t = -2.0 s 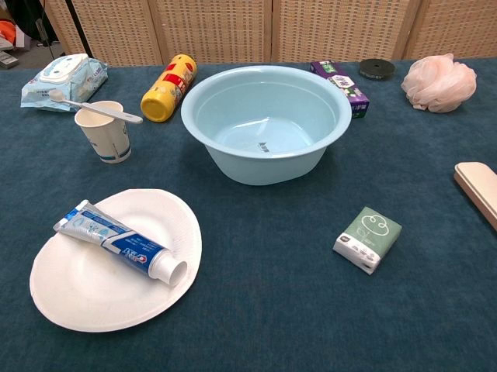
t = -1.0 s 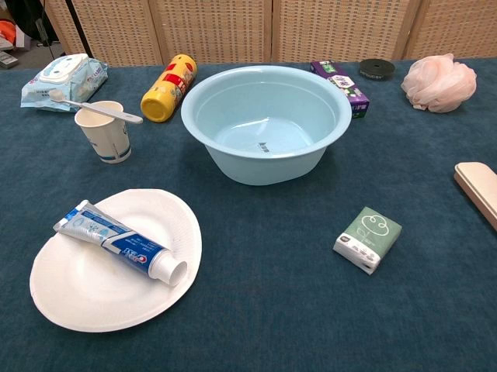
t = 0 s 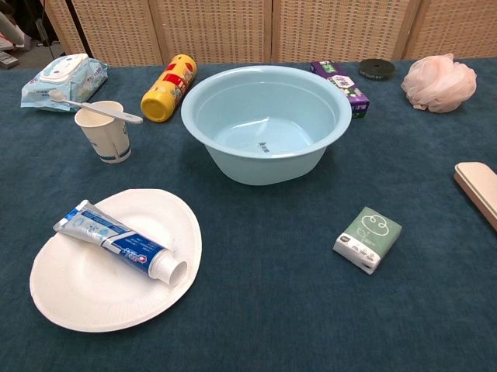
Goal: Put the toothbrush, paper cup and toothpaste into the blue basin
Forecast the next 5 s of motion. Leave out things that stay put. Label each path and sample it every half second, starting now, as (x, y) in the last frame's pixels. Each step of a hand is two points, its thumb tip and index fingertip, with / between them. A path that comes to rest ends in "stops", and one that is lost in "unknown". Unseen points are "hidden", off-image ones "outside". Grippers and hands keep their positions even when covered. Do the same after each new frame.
white toothbrush: (98, 109) (98, 109) (98, 109) (98, 109) (98, 109) (98, 109) (97, 109) (94, 111) (93, 113) (93, 110) (92, 97)
five-fingered robot hand: (0, 77)/(22, 44) (41, 105)/(72, 81) (66, 102)/(84, 85) (84, 110)/(101, 96) (84, 112)/(100, 101) (84, 113)/(100, 102) (87, 115)/(101, 105) (92, 116)/(103, 108) (92, 117)/(100, 110) (92, 114)/(99, 108) (92, 100)/(99, 94)

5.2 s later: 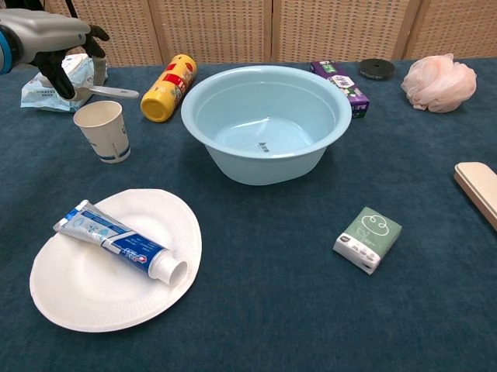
white toothbrush: (92, 89) (118, 53) (189, 50) (226, 73) (245, 106) (259, 136) stops
five-fingered robot hand: (92, 91)/(99, 86) (116, 55)/(125, 49) (186, 52)/(195, 45) (223, 75)/(231, 68) (224, 98)/(241, 66) (197, 113)/(228, 51) (126, 119)/(172, 52) (61, 134)/(126, 66) (62, 126)/(111, 68) (68, 134)/(107, 80) (73, 145)/(110, 92)

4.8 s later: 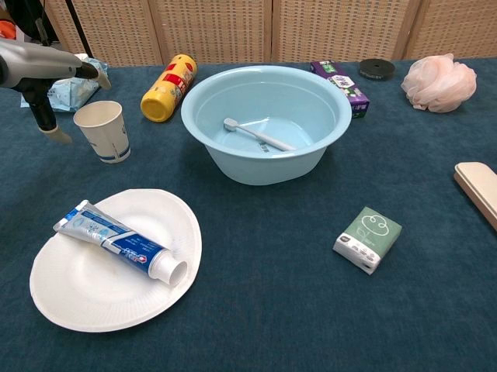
white paper cup: (103, 131) (103, 131) (103, 131) (102, 131) (100, 103) (117, 67) (172, 51) (228, 59) (260, 88) (257, 140) (257, 139)
five-fingered robot hand: (71, 142)/(109, 88) (76, 150)/(110, 98) (81, 148)/(113, 99) (88, 135)/(104, 101) (85, 107)/(99, 71) (100, 72)/(111, 31) (155, 57)/(168, 12) (211, 65)/(226, 20) (245, 98)/(259, 50) (217, 107)/(241, 53) (128, 97)/(165, 34)

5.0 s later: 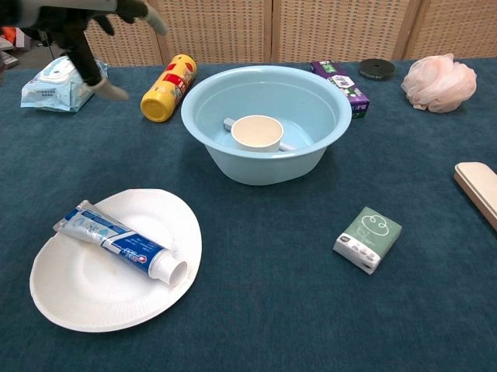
blue and white toothpaste tube: (121, 243) (121, 243) (121, 243) (121, 243) (121, 243) (119, 243) (113, 242) (122, 214) (137, 158) (156, 99) (191, 58)
five-fingered robot hand: (128, 97)/(165, 34) (57, 172)/(131, 105) (68, 229)/(140, 176) (71, 257)/(133, 208) (82, 263)/(133, 223) (88, 259)/(129, 230) (89, 245)/(115, 226) (100, 215)/(122, 197) (114, 165)/(134, 141) (136, 108)/(153, 82) (177, 65)/(190, 41)

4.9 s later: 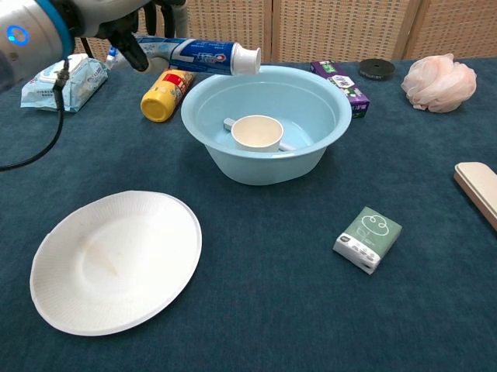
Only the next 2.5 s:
blue and white toothpaste tube: (182, 56) (226, 64) (248, 117) (254, 125) stops
five-fingered robot hand: (168, 64)/(182, 39) (214, 71)/(225, 50) (231, 91)/(251, 43) (170, 91)/(196, 32) (58, 106)/(99, 49) outside

